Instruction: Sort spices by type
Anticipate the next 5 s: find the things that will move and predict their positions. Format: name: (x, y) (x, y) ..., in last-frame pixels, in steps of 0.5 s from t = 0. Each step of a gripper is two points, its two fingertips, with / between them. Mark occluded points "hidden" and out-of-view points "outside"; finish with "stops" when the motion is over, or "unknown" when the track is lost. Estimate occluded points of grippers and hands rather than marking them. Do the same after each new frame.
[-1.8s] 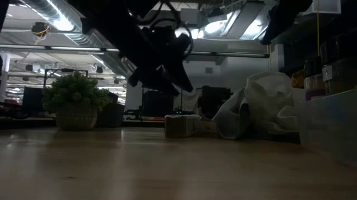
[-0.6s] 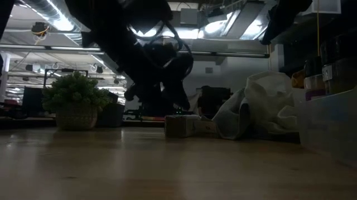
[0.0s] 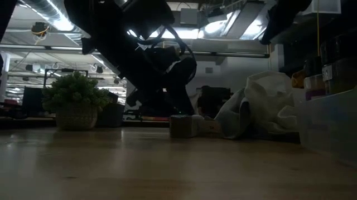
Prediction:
clear spice bottle with label: (194, 127) (193, 127) (191, 126) (192, 126) (192, 127) (192, 127) (191, 127) (179, 127) (193, 112) (206, 97) (221, 83)
robot's left gripper: (179, 117)/(193, 115) (178, 118)/(190, 117) (175, 120)/(187, 120) (179, 112)/(190, 110) (178, 117)/(190, 115) (179, 117)/(191, 116) (175, 127)/(186, 126) (166, 128)/(173, 129) (148, 142)/(152, 145) (172, 127)/(177, 126) (201, 93)/(207, 88)
robot's right gripper: (269, 32)/(265, 41) (256, 48)/(253, 56) (236, 50)/(237, 58) (219, 81)/(222, 85) (220, 84)/(222, 88) (217, 82)/(220, 86) (216, 80)/(219, 85) (217, 80)/(219, 85) (218, 78)/(219, 85) (227, 65)/(220, 75) (254, 42)/(231, 61)

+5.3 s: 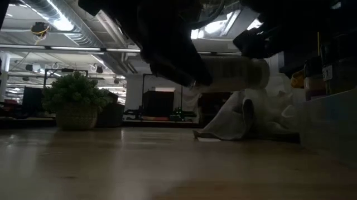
clear spice bottle with label: (230, 74) (241, 51) (249, 47) (257, 42) (266, 38) hidden hidden hidden hidden hidden hidden
robot's left gripper: (205, 88)/(211, 83) (218, 70)/(226, 61) (225, 57)/(233, 47) (224, 58)/(232, 48) (222, 61)/(237, 42) (221, 62)/(235, 46) (221, 66)/(234, 54) (220, 68)/(234, 57) (220, 68)/(234, 57) (220, 69)/(234, 57) (216, 58)/(229, 46)
robot's right gripper: (267, 51)/(242, 65) (264, 38)/(243, 47) (276, 19)/(251, 38) (276, 20)/(256, 37) (294, 14)/(272, 35) outside outside outside outside stops

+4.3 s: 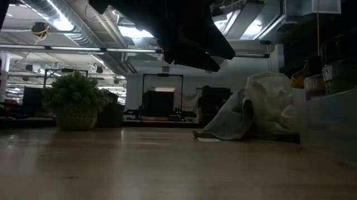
robot's left gripper: (220, 68)/(234, 57) (220, 68)/(234, 57) (189, 18)/outside outside outside (93, 28)/(87, 10) (90, 42)/(84, 26) (95, 53)/(89, 41) (96, 51)/(89, 41) (96, 51)/(89, 43) (97, 55)/(90, 49)
robot's right gripper: outside outside outside outside outside outside/(302, 7) outside/(305, 11) (324, 9)/(300, 34) (317, 23)/(292, 40) (306, 38)/(287, 50) (305, 42)/(286, 53)

